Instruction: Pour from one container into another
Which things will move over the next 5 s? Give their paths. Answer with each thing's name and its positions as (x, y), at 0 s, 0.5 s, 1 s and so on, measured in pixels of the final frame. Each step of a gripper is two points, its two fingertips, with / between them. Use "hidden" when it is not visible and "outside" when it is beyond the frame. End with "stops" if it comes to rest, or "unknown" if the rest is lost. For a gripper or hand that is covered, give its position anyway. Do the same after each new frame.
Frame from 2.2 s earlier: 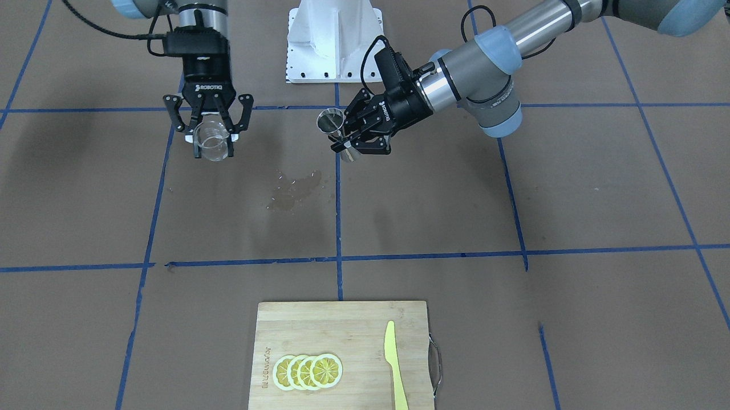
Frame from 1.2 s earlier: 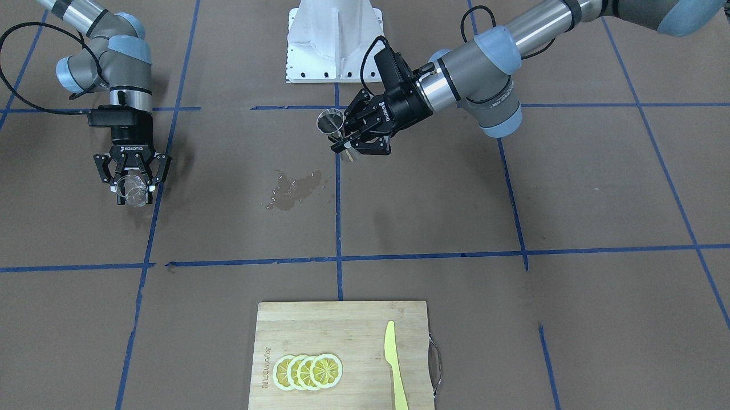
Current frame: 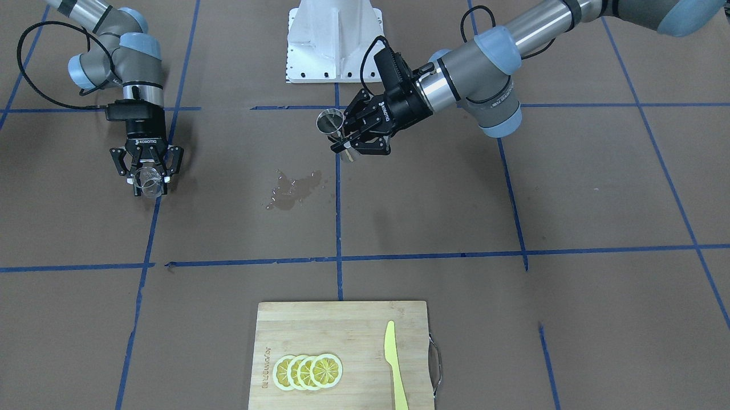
steel double-cone jigger: (336, 132) (336, 132) (336, 132) (336, 132) (336, 132) (336, 132) (336, 132) (336, 132) (337, 131) (338, 126) (375, 121)
robot's right gripper: (163, 196)/(139, 197) (165, 195)/(141, 196) (165, 195)/(141, 196) (169, 193)/(138, 195) (174, 188)/(131, 190) (176, 173)/(128, 177) (134, 189)/(81, 196) (15, 197)/outside outside outside outside

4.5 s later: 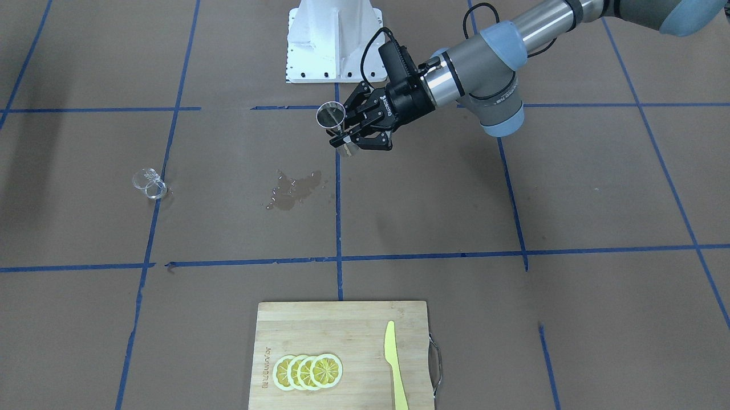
steel double-cone jigger: (338, 125) (380, 120) (424, 115) (508, 111) (538, 125) (565, 139) (577, 146) (570, 153) (553, 161) (545, 158) (537, 155)
robot's left gripper: (332, 145)/(329, 136) (344, 139)/(340, 129) (406, 137)/(400, 127) (490, 134)/(481, 124) (568, 159)/(556, 151) (566, 161)/(554, 158) (579, 167)/(568, 167) (576, 174)/(565, 173) (552, 178)/(542, 177) (549, 176)/(539, 176) (536, 171)/(527, 171)

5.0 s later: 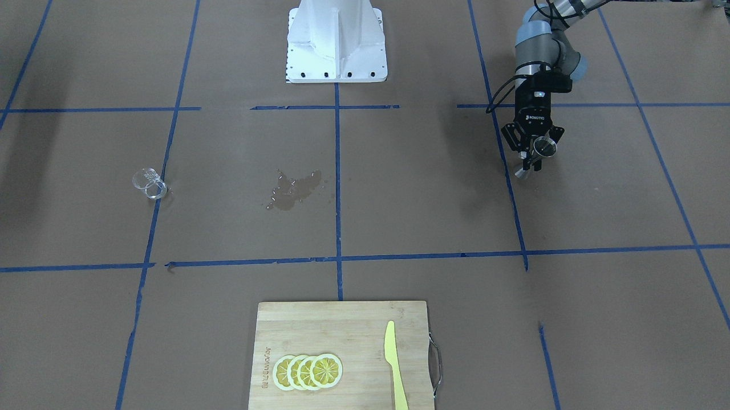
robot's left gripper: (537, 171)/(528, 171) (530, 169)/(521, 168) (529, 170)/(521, 169) (529, 170)/(521, 169) (529, 170)/(520, 169) (529, 170)/(518, 169) (532, 170)/(514, 168) (540, 166)/(507, 163) (547, 156)/(509, 152) (568, 140)/(528, 134) (566, 132)/(525, 122)

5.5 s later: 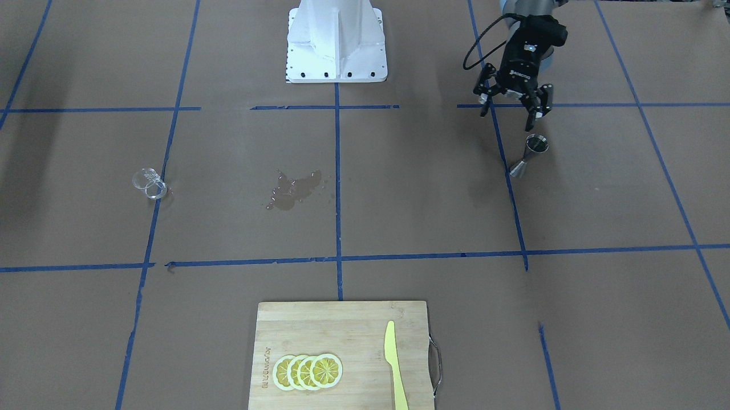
robot's left gripper: (520, 129)/(478, 115) (427, 127)/(385, 108) (403, 172)/(359, 151) (513, 241)/(460, 216) outside/(671, 247) outside outside outside outside outside outside

